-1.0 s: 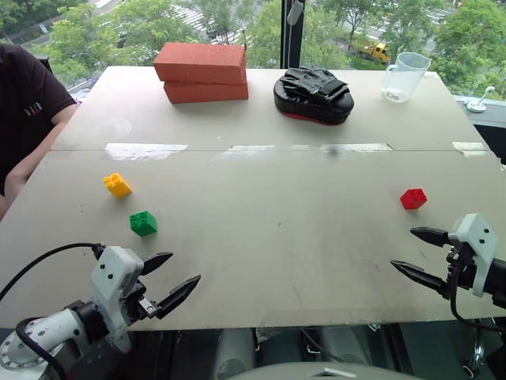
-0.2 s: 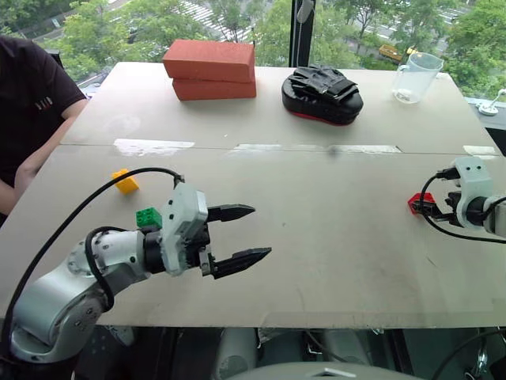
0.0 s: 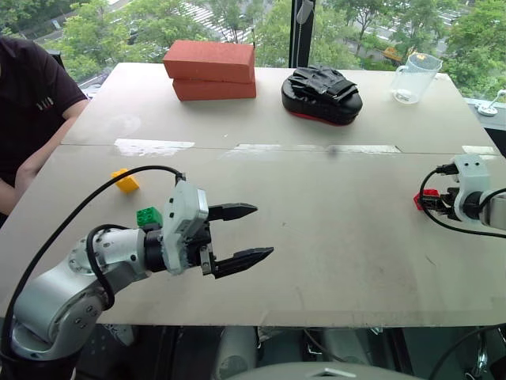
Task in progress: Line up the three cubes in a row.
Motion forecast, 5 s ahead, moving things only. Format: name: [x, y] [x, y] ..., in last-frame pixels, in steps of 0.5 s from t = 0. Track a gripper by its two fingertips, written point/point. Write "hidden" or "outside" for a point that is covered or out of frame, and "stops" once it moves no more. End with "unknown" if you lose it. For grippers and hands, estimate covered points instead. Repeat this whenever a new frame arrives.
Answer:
red toy cube: [427, 199] [347, 180] [296, 196] [297, 199] [297, 200] [299, 199] stops
green toy cube: [149, 219] [138, 226] [146, 221] [145, 221] [145, 221] [149, 218] [156, 214] [204, 192] [230, 196] [257, 199] [258, 198]
yellow toy cube: [125, 181] [111, 188] [120, 183] [119, 183] [120, 183] [124, 181] [124, 180] [132, 174] stops
left gripper: [258, 208]/[274, 249] [244, 219]/[263, 255] [214, 238]/[236, 275] [212, 235]/[233, 271] [199, 227]/[226, 254] [120, 211]/[157, 206] [145, 210]/[168, 207] [201, 184]/[218, 193] [232, 188]/[241, 200] [262, 191]/[263, 207] [256, 182]/[259, 203]
right gripper: [429, 195]/[417, 200] [346, 170]/[335, 187] [297, 186]/[294, 206] [297, 187]/[294, 209] [290, 178]/[290, 210] [301, 159]/[302, 213] [310, 172]/[307, 226] [323, 173]/[313, 221] [344, 187]/[329, 232] [364, 202]/[345, 243] [365, 200]/[346, 243]

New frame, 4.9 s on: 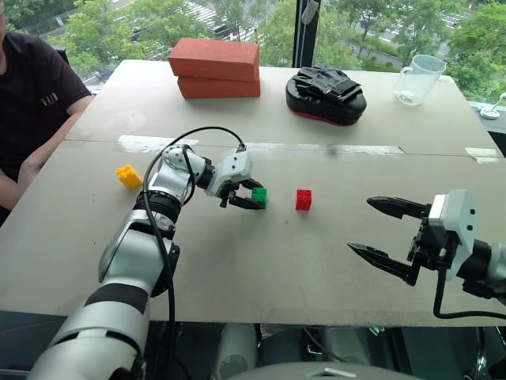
yellow toy cube: [129, 177] hidden [134, 174] [137, 174] [177, 168] [213, 173] [220, 189] [219, 196] [222, 197] stops
left gripper: [264, 188]/[266, 207] [222, 158]/[232, 185] [108, 183]/[139, 171] [126, 171]/[151, 166] [173, 161]/[192, 164] [218, 166]/[226, 177] [231, 184]/[231, 198] [230, 191]/[230, 205] [226, 188]/[228, 206] [211, 181]/[215, 207] [195, 187]/[202, 217]
right gripper: [367, 200]/[347, 243] [360, 198]/[342, 241] [330, 189]/[319, 237] [328, 186]/[321, 234] [334, 187]/[323, 234] [345, 191]/[331, 236] [357, 196]/[341, 237] [362, 199]/[345, 240] [367, 201]/[349, 242] [370, 204]/[352, 246] [372, 207]/[355, 249]

